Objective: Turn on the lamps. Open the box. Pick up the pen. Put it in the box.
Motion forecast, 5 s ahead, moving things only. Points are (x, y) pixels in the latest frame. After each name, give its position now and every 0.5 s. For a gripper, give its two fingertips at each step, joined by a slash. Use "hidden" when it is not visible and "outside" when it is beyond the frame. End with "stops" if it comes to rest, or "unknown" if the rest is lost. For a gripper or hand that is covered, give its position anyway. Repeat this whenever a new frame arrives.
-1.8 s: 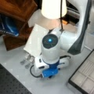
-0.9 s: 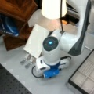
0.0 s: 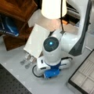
black pen: (53, 74) (54, 74) (55, 73) (57, 71) (56, 66) (57, 63) (58, 60) (63, 62) (75, 62) hidden hidden
robot gripper: (49, 74)/(60, 71) (53, 73)/(56, 72) (54, 72)/(56, 72) (55, 70)/(58, 69) (55, 64)/(58, 64) (56, 61)/(59, 61) (58, 59)/(61, 60) (63, 60)/(66, 61) (75, 60)/(77, 62) (82, 63)/(84, 65) (87, 66)/(88, 68)

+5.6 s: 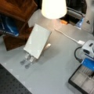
robot gripper: (92, 70)/(92, 72) (92, 71)/(92, 73) (92, 73)/(92, 75) (91, 72)/(92, 76) (90, 70)/(92, 76) (87, 68)/(92, 76) (80, 63)/(92, 71) (71, 57)/(87, 64) (61, 52)/(77, 59) (50, 45)/(65, 52) (44, 40)/(59, 47)

